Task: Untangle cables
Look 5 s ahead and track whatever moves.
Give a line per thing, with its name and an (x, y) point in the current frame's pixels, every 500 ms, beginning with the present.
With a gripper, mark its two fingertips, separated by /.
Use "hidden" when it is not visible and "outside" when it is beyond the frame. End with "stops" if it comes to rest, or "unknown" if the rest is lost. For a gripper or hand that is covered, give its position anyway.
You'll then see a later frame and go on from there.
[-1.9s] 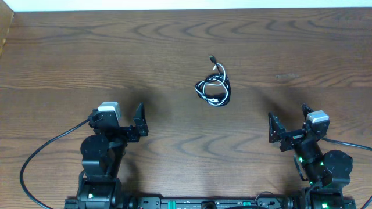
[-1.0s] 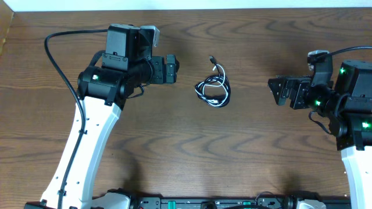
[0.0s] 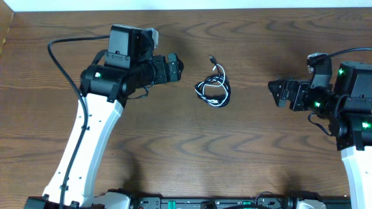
black cable: (214, 88) (214, 88) (214, 88) (214, 88) (214, 86) (213, 85) (216, 88) (219, 90) (222, 90) (225, 90) (225, 86)
white cable: (214, 88) (214, 88) (214, 88) (214, 88) (214, 86) (214, 83) (217, 86) (221, 88) (225, 89) (225, 90) (224, 85)
robot's left gripper: (154, 71)/(182, 66) (170, 70)/(172, 70) (187, 74)/(193, 71) (192, 95)/(206, 88) (200, 89)/(201, 88) (198, 83)/(199, 83) (198, 83)/(199, 82) (209, 82)/(210, 82) (217, 83)/(218, 83) (222, 78)/(223, 78) (209, 71)/(209, 71)
robot's right gripper: (269, 83)/(295, 83) (278, 83)/(280, 84) (277, 79)/(280, 80) (265, 77)/(287, 84) (263, 79)/(284, 86) (263, 79)/(284, 86) (253, 80)/(271, 84) (233, 79)/(247, 80) (226, 75)/(236, 78) (227, 87)/(237, 91) (233, 87)/(243, 91)

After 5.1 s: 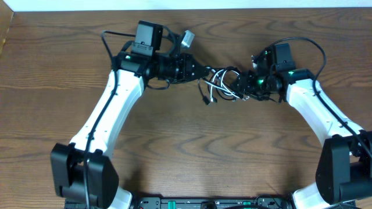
black cable: (225, 85) (216, 96) (216, 94) (217, 93) (217, 93) (235, 92) (253, 106) (253, 117) (247, 113) (247, 113) (251, 110)
white cable: (224, 84) (223, 97) (222, 98) (221, 99) (222, 96) (241, 86) (259, 90) (252, 96) (246, 97) (245, 97) (248, 93)
robot's left gripper: (205, 72)/(206, 72) (190, 82)/(191, 82) (175, 83)/(188, 80) (178, 86)/(192, 82) (187, 86)/(201, 83) (195, 84)/(209, 82) (206, 78)/(222, 78) (218, 89)/(232, 91) (221, 90)/(235, 96) (223, 90)/(238, 99) (226, 93)/(239, 101)
robot's right gripper: (233, 87)/(243, 91) (253, 99)/(263, 102) (239, 83)/(251, 83) (229, 86)/(248, 80) (235, 89)/(235, 89) (252, 58)/(252, 58) (267, 56)/(267, 56) (265, 61)/(265, 61) (254, 61)/(254, 61) stops

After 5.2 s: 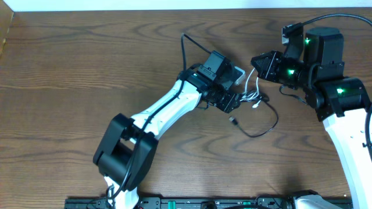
black cable: (254, 107) (256, 105) (259, 104) (262, 103) (264, 102) (254, 100) (227, 98) (196, 96) (200, 94) (200, 94) (197, 95)
white cable: (250, 91) (251, 91) (254, 89) (258, 85) (261, 82) (273, 81) (248, 86) (212, 93) (206, 91) (202, 92) (197, 93)
robot's left gripper: (229, 99)/(239, 105) (231, 96)/(243, 103) (236, 87)/(246, 97) (247, 92)/(252, 102) (250, 96)/(251, 97) (229, 91)/(230, 91) (202, 85)/(203, 86) (205, 69)/(206, 69) (200, 65)/(201, 65) (204, 64)/(205, 64) (205, 64)/(206, 64)
robot's right gripper: (252, 60)/(252, 60) (252, 61)/(252, 61) (253, 61)/(253, 61) (255, 57)/(255, 57) (261, 49)/(261, 49) (313, 42)/(313, 42) (345, 68)/(345, 68) (290, 56)/(300, 60) (244, 70)/(253, 72) (211, 77)/(218, 78) (196, 77)/(201, 79)

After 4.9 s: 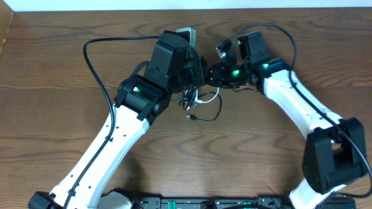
black cable: (198, 95) (197, 95) (204, 92) (217, 85) (231, 75) (238, 70) (239, 71) (241, 77) (244, 87) (251, 95) (238, 88)
white cable: (199, 93) (195, 95) (200, 93) (212, 89) (227, 87) (234, 83) (237, 83) (239, 87) (240, 91) (246, 96) (234, 91)
robot's left gripper: (204, 64)/(205, 64) (205, 64)/(206, 64) (209, 60)/(210, 60) (176, 67)/(177, 66) (162, 73)/(170, 71) (214, 76)/(223, 78) (236, 80)/(246, 82) (241, 77)/(242, 77) (206, 80)/(207, 81) (157, 76)/(158, 76) (172, 80)/(185, 81)
robot's right gripper: (200, 79)/(205, 80) (192, 82)/(197, 84) (200, 87)/(206, 88) (233, 88)/(233, 88) (240, 79)/(240, 80) (238, 78)/(238, 78) (237, 79)/(237, 79) (240, 81)/(240, 81) (244, 87)/(244, 87) (284, 90)/(287, 90) (253, 81)/(254, 81)

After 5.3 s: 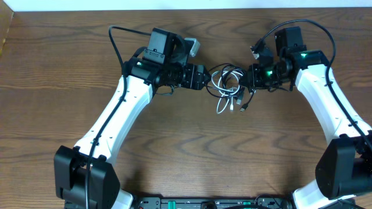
black cable: (230, 84) (227, 85) (225, 84) (221, 78) (258, 88) (251, 77) (234, 79) (226, 82) (224, 81) (219, 83) (204, 94)
white cable: (227, 87) (226, 88) (221, 90) (215, 85) (257, 96) (248, 90) (232, 87) (226, 87) (223, 87) (218, 87) (204, 91)
robot's left gripper: (193, 75)/(211, 78) (205, 81)/(224, 84) (206, 82)/(207, 82) (184, 72)/(185, 71) (148, 61)/(149, 61) (142, 63)/(143, 63) (177, 73)/(192, 73) (206, 68)/(220, 70) (222, 64)/(223, 64) (196, 61)/(197, 61) (186, 45)/(187, 45)
robot's right gripper: (239, 82)/(240, 82) (234, 83)/(235, 83) (236, 85)/(237, 85) (267, 90)/(268, 90) (301, 93)/(301, 93) (277, 84)/(277, 84) (243, 60)/(243, 60) (239, 64)/(239, 64) (238, 66)/(238, 66) (254, 68)/(269, 72) (238, 69)/(254, 67)

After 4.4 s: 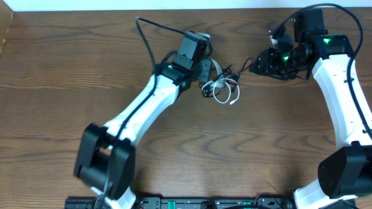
black cable: (223, 81) (207, 92) (195, 101) (198, 106) (199, 114) (199, 120) stops
white cable: (220, 87) (207, 91) (196, 91) (201, 93) (202, 108) (207, 121) stops
robot's left gripper: (201, 63)/(201, 63) (188, 47)/(189, 48) (182, 42)/(184, 42) (187, 44)/(188, 45) (186, 76)/(187, 76) (183, 93)/(197, 95) (192, 111)/(208, 117) (203, 127)/(216, 137) (198, 137)/(207, 146) (199, 145)/(208, 154) (202, 152)/(203, 152)
robot's right gripper: (251, 69)/(261, 71) (244, 68)/(262, 68) (215, 81)/(226, 71) (203, 90)/(211, 80) (201, 88)/(210, 83) (221, 83)/(236, 83) (235, 77)/(252, 79) (235, 77)/(252, 80) stops

